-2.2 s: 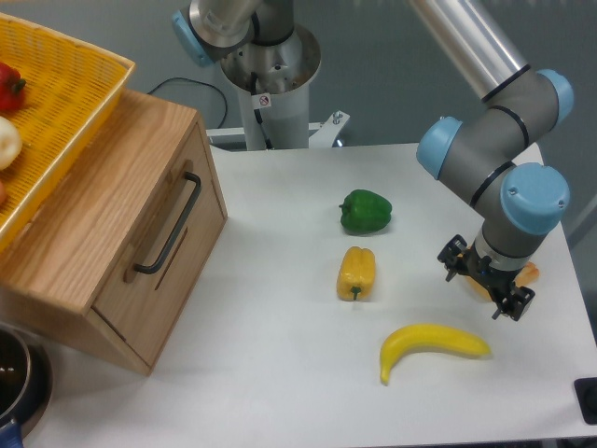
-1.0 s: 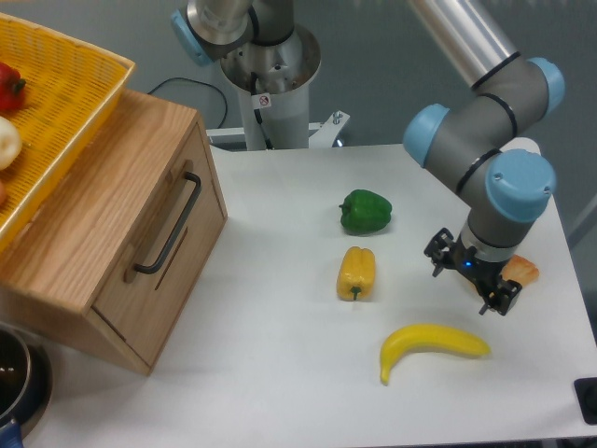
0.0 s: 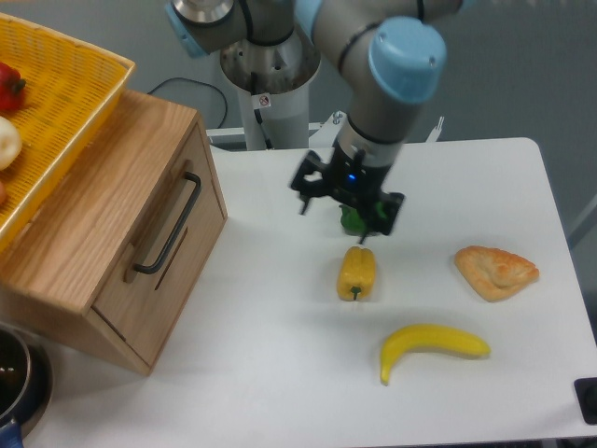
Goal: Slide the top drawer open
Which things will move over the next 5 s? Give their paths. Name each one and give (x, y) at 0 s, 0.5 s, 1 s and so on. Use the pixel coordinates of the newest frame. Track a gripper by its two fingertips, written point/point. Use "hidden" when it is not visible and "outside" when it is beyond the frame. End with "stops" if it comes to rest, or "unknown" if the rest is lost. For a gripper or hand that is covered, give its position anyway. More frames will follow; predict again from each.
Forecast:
gripper: (362, 235)/(309, 208) (276, 224)/(221, 199) (236, 219)/(180, 192) (225, 221)/(170, 194) (227, 226)/(172, 200) (224, 230)/(170, 205) (222, 232)/(169, 207) (223, 235)/(170, 209) (224, 236)/(171, 210) (230, 238)/(177, 213) (236, 240)/(183, 216)

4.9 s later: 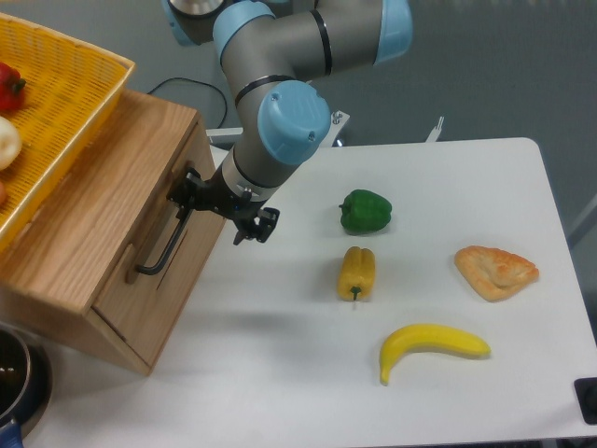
wooden top drawer with black handle: (102, 219) (114, 223) (122, 226) (133, 230) (146, 235) (158, 239) (168, 242) (176, 244) (182, 246) (187, 248) (190, 249)
gripper: (235, 239)/(183, 215) (249, 240)/(197, 217) (258, 240)/(206, 217) (270, 243)/(218, 221) (280, 247)/(228, 225) (295, 252)/(243, 231) (304, 252)/(251, 232) (313, 253)/(260, 233) (319, 252)/(266, 232) (326, 251)/(274, 232) (328, 252)/(276, 233)

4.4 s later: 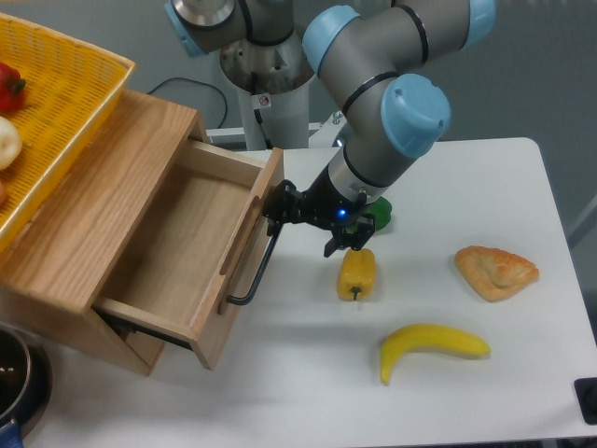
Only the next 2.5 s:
gripper: (325, 251)/(273, 232) (328, 252)/(276, 233) (332, 252)/(279, 233) (327, 251)/(274, 232) (324, 249)/(270, 229) (352, 250)/(295, 230)

